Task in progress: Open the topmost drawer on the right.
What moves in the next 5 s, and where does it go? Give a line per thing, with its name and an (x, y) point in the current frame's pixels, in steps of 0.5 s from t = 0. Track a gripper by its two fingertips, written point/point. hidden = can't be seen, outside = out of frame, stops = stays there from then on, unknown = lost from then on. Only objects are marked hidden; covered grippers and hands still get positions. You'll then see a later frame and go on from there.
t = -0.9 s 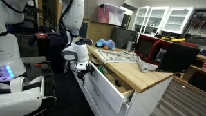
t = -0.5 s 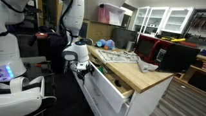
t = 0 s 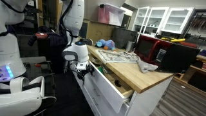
gripper: (84, 81)/(92, 75) (88, 78)/(95, 73) (89, 77)/(96, 72) (89, 77)/(96, 72) (86, 78)/(94, 72) (86, 74)/(94, 68) (88, 71)/(96, 66) (92, 72)/(100, 66) (95, 73)/(103, 68) (96, 77)/(104, 72) (92, 77)/(100, 72)

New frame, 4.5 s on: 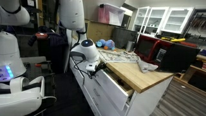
white drawer with wooden interior: (112, 77) (108, 79) (103, 80) (98, 81) (96, 82) stops
gripper: (96, 77)/(104, 72) (93, 77)/(101, 72) (84, 76)/(93, 72) (74, 76)/(83, 71) (74, 74)/(82, 68) (72, 72)/(78, 64) (74, 67)/(79, 60) (73, 66)/(79, 59) (74, 57)/(78, 49) stops

